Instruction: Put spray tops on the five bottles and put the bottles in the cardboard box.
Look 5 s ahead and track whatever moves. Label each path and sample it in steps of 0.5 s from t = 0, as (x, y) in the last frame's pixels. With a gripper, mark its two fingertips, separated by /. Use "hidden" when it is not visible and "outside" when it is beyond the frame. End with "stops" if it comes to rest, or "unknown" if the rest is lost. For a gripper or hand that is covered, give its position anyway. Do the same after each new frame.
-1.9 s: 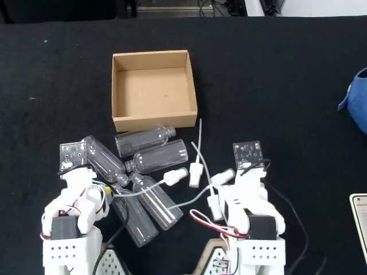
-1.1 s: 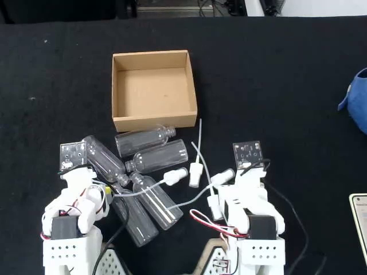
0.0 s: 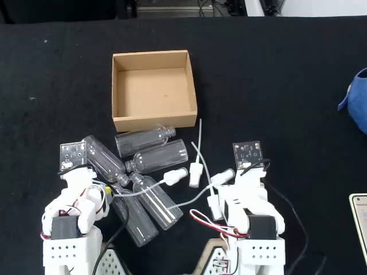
clear plastic bottle: (103, 160) (103, 160) (103, 160) (103, 160) (103, 160) (103, 160) (103, 161) (95, 165) (91, 166) stops
left gripper: (95, 184)/(104, 186) (95, 184)/(104, 186) (95, 184)/(104, 186) (68, 179)/(77, 179) (51, 172)/(59, 171) (72, 155)/(79, 153) (93, 139)/(100, 135) (77, 149)/(83, 146) (75, 158)/(82, 155) (93, 175)/(100, 172) (86, 162)/(104, 182)
right gripper: (236, 179)/(242, 179) (236, 179)/(242, 179) (236, 179)/(242, 179) (243, 155)/(249, 155) (246, 136)/(252, 135) (233, 136)/(239, 135) (220, 135)/(225, 134) stops

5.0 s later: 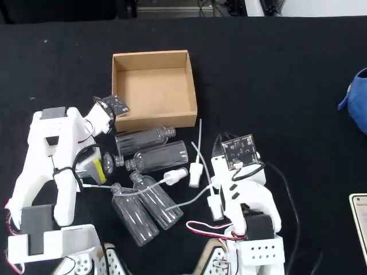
clear plastic bottle: (90, 165) (89, 164) (90, 164) (89, 162) (82, 156) (70, 148) (61, 142) hidden hidden hidden hidden
clear plastic bottle: (144, 141) (144, 141) (144, 141) (144, 140) (143, 138) (141, 135) stops
left gripper: (86, 162)/(104, 182) (83, 154)/(102, 181) (89, 153)/(107, 182) (94, 151)/(111, 179) (87, 145)/(104, 170) (73, 136)/(93, 160) (62, 129)/(84, 152) outside outside outside outside

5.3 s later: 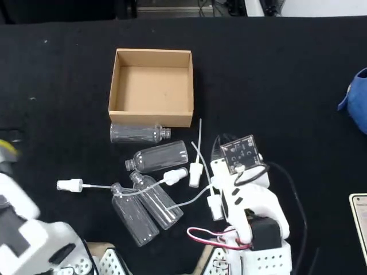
cardboard box: (152, 88) (152, 88) (152, 88) (152, 88) (157, 89) (164, 93) (168, 96) stops
clear plastic bottle: (3, 162) (43, 150) (59, 150) (61, 153) stops
clear plastic bottle: (139, 133) (139, 133) (139, 133) (139, 133) (139, 135) (139, 138) (139, 142) stops
left gripper: (0, 148)/(18, 153) (25, 132)/(54, 125) (39, 132)/(68, 125) (40, 136)/(69, 128) stops
right gripper: (218, 136)/(224, 134) (215, 113)/(227, 116) (204, 110)/(221, 112) (195, 118)/(215, 115) (197, 120)/(217, 115) (204, 122)/(222, 116) (208, 123)/(224, 116) (197, 117)/(210, 111) (182, 109)/(192, 106) (189, 109)/(200, 106) (210, 113)/(227, 110)

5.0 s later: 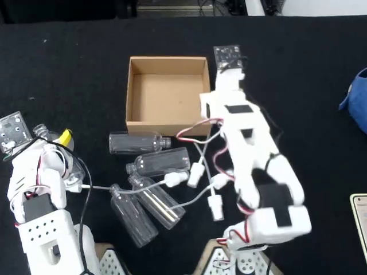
cardboard box: (168, 96) (165, 98) (162, 99) (160, 104) (158, 108) (157, 111) stops
clear plastic bottle: (62, 155) (62, 155) (62, 155) (62, 155) (62, 155) (62, 155) (62, 155) (47, 157) hidden hidden hidden
clear plastic bottle: (139, 143) (138, 145) (137, 148) (135, 154) (134, 159) (132, 162) stops
clear plastic bottle: (159, 163) (159, 165) (160, 167) (160, 171) (160, 176) stops
clear plastic bottle: (157, 202) (158, 204) (160, 207) (163, 211) (167, 216) (169, 219) stops
white spray top: (168, 181) (169, 183) (170, 185) (171, 188) (173, 192) stops
left gripper: (41, 137)/(69, 129) (41, 137)/(69, 129) (41, 137)/(69, 129) (41, 137)/(69, 129) (41, 137)/(69, 129) (41, 137)/(69, 129) (41, 137)/(69, 129) (24, 139)/(53, 128) outside outside outside
right gripper: (210, 113)/(227, 110) (206, 119)/(222, 114) (203, 125)/(218, 119) (202, 131)/(216, 125) (200, 137)/(214, 131) (199, 135)/(213, 129) (201, 121)/(214, 116) (208, 116)/(222, 112) (158, 149)/(170, 140) (119, 167)/(129, 155) (89, 175)/(96, 161)

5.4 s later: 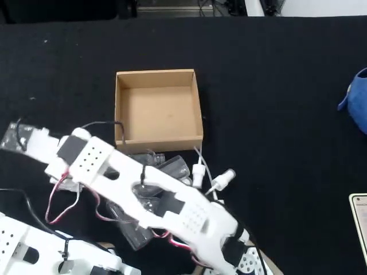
clear plastic bottle: hidden hidden hidden hidden hidden hidden (91, 126) (130, 140) (142, 144) stops
white spray top: (80, 185) hidden (80, 184) hidden (60, 101) (128, 69) (202, 36) (207, 40) (182, 55) (160, 62) (138, 70)
left gripper: outside outside outside outside outside outside (70, 98)/(111, 101) (116, 110)/(152, 121) (131, 116)/(166, 129) stops
right gripper: (64, 182)/(70, 166) (66, 194)/(71, 176) (69, 191)/(73, 179) (57, 163)/(63, 151) (54, 115)/(63, 104) (120, 68)/(136, 59) (191, 27)/(216, 21) (196, 29)/(222, 23) (170, 45)/(194, 38) (149, 54)/(171, 46) (127, 62)/(148, 54)

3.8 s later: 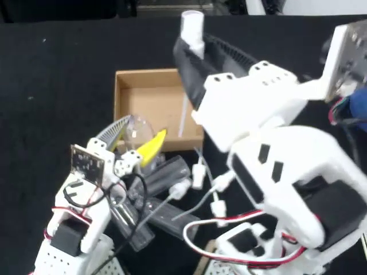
clear plastic bottle: (142, 144) (142, 144) (142, 144) (142, 145) (143, 148) (122, 126) (120, 99) (124, 83) (126, 83) (127, 84) (129, 86)
white spray top: (191, 52) (169, 59) (147, 67) (135, 85) (137, 120) (112, 110) (110, 80) (117, 60) (120, 62) (121, 65) (123, 67)
left gripper: (131, 116)/(166, 129) (131, 116)/(166, 129) (131, 116)/(166, 129) (130, 117)/(165, 131) (130, 119)/(164, 136) (101, 105)/(144, 107) (100, 77)/(142, 78) (108, 58)/(143, 61) (112, 60)/(143, 64) (112, 61)/(143, 63) (115, 64)/(145, 66)
right gripper: (179, 41)/(203, 34) (157, 50)/(180, 43) (136, 59)/(157, 51) (130, 72)/(153, 61) (147, 93)/(178, 75) (208, 95)/(223, 89) (233, 95)/(241, 95) (231, 95)/(239, 95) stops

